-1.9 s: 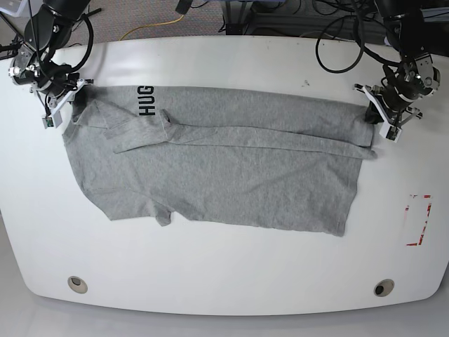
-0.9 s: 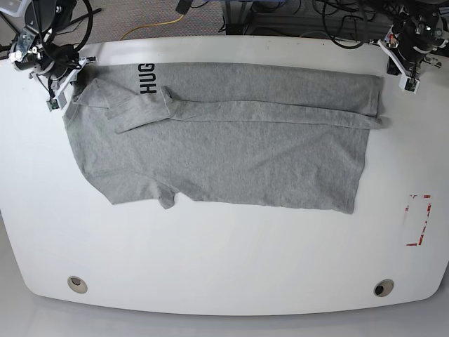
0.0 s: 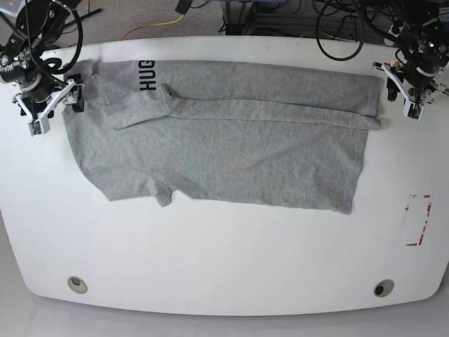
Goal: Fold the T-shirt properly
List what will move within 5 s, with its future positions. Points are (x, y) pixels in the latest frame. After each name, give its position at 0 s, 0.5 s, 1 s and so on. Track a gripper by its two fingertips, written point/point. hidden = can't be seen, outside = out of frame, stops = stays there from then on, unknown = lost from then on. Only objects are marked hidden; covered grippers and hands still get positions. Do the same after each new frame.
grey printed T-shirt: (220, 131) (220, 131) (220, 131) (220, 131) (220, 131) (220, 131) (221, 131) (222, 131) (222, 135) (223, 142) (223, 136)
robot's left gripper: (405, 106)/(392, 102) (419, 160)/(404, 157) (412, 176)/(397, 174) (406, 179)/(391, 176) (398, 193)/(377, 190) (386, 198)/(367, 196) (367, 201)/(349, 202) (342, 206)/(338, 205) (347, 210)/(346, 210) (359, 212)/(358, 212) (360, 198)/(359, 198)
robot's right gripper: (77, 111)/(51, 113) (83, 157)/(58, 159) (105, 189)/(83, 190) (110, 188)/(90, 185) (114, 187)/(104, 186) (117, 186)/(116, 186) (120, 183)/(119, 183) (120, 183)/(119, 183) (115, 195)/(115, 195) (108, 212)/(107, 213) (98, 201)/(97, 201)

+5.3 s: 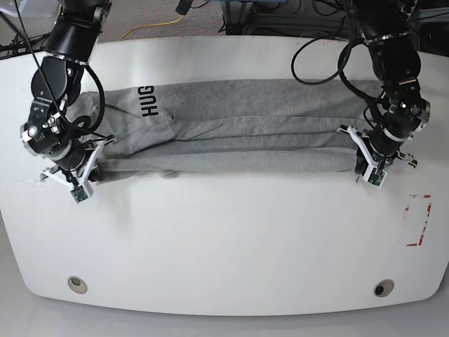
grey printed T-shirt: (223, 128) (222, 118) (222, 113) stops
robot's left gripper: (361, 177)/(360, 176) (356, 137)/(355, 136) (354, 119)/(353, 118) (351, 114)/(350, 113) (359, 127)/(348, 120) (356, 111)/(346, 106) (358, 113)/(347, 108) (393, 136)/(370, 130) (394, 120)/(372, 118) (386, 112)/(366, 111) (376, 119)/(361, 118)
robot's right gripper: (96, 177)/(95, 177) (95, 140)/(94, 140) (100, 114)/(96, 115) (92, 103)/(66, 105) (119, 120)/(95, 123) (99, 124)/(93, 125) (73, 115)/(66, 115) (117, 114)/(111, 115) stops

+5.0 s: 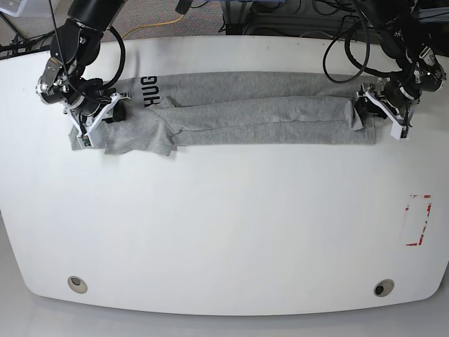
grey printed T-shirt: (222, 112) (217, 112) (205, 114) (197, 113) (190, 113) (184, 113) (184, 113) (184, 113) (184, 113) (186, 113) (181, 124)
robot's left gripper: (376, 119)/(361, 118) (371, 127)/(369, 126) (300, 131)/(298, 130) (262, 134)/(259, 132) (236, 129)/(231, 123) (221, 149)/(203, 131) (295, 142)/(283, 135) (289, 124)/(287, 123) (290, 119)/(289, 119) (290, 120)/(289, 119) (276, 125)/(275, 124)
robot's right gripper: (119, 116)/(114, 117) (119, 116)/(114, 116) (119, 115)/(114, 116) (120, 115)/(114, 116) (120, 116)/(114, 116) (120, 116)/(114, 116) (99, 130)/(81, 130) (71, 139)/(50, 130) (93, 132)/(74, 123) (101, 120)/(99, 119) (91, 137)/(89, 137)

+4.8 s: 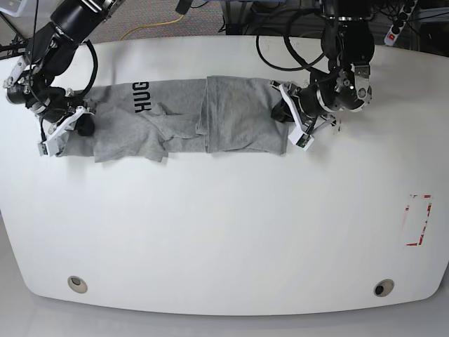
grey printed T-shirt: (174, 118) (192, 132) (224, 131) (226, 130) (228, 129) (230, 128) (232, 126) (233, 125) (235, 125) (237, 123) (243, 127)
robot's left gripper: (279, 122)/(277, 121) (274, 131)/(273, 130) (270, 132)/(269, 131) (270, 132)/(269, 131) (270, 132)/(269, 132) (312, 151)/(311, 151) (376, 144)/(375, 143) (385, 135)/(384, 135) (390, 136)/(389, 136) (389, 132)/(387, 132) (386, 130)/(384, 130)
robot's right gripper: (88, 131)/(86, 130) (127, 148)/(125, 149) (206, 139)/(204, 140) (221, 140)/(216, 142) (254, 142)/(237, 148) (235, 135)/(218, 146) (225, 118)/(204, 131) (262, 106)/(242, 124) (280, 145)/(262, 165) (280, 134)/(269, 148) (287, 154)/(286, 156)

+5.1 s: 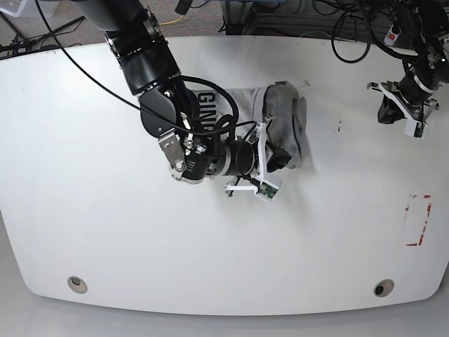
grey printed T-shirt: (244, 128) (250, 136) (252, 133) (253, 133) (254, 132) (255, 131) (262, 136) (264, 136) (265, 137) (287, 131) (295, 128)
robot's left gripper: (384, 127)/(383, 126) (377, 123)/(375, 122) (355, 115)/(354, 114) (302, 118)/(300, 116) (257, 122)/(255, 121) (290, 125)/(288, 124) (304, 140)/(303, 138) (277, 118)/(275, 117) (305, 138)/(304, 137) (337, 172)/(336, 171) (312, 158)/(299, 149)
robot's right gripper: (283, 159)/(282, 161) (291, 176)/(290, 177) (297, 179)/(276, 198) (241, 154)/(218, 173) (208, 168)/(199, 173) (192, 169)/(183, 174) (221, 165)/(212, 172) (207, 157)/(199, 165) (209, 133)/(200, 140) (257, 93)/(250, 103) (234, 115)/(226, 124)

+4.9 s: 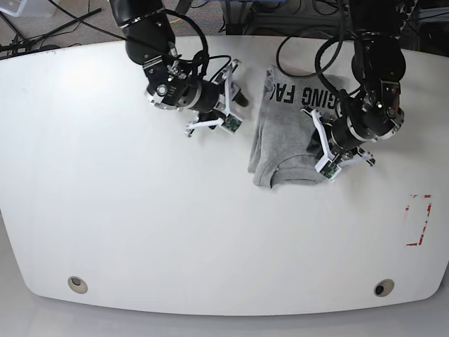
grey printed T-shirt: (296, 128) (293, 127) (336, 138) (436, 131) (439, 130) (441, 129) stops
robot's left gripper: (316, 160)/(309, 155) (294, 137)/(279, 130) (339, 141)/(325, 136) (430, 134)/(418, 130) outside/(448, 150) (393, 177)/(377, 172) (359, 129)/(341, 127) (346, 45)/(328, 43) outside outside outside
robot's right gripper: (242, 108)/(235, 117) (211, 130)/(202, 138) (211, 129)/(202, 137) (209, 131)/(200, 140) (210, 130)/(200, 138) (168, 150)/(162, 153) (134, 118)/(129, 120) (139, 53)/(133, 55) outside outside outside

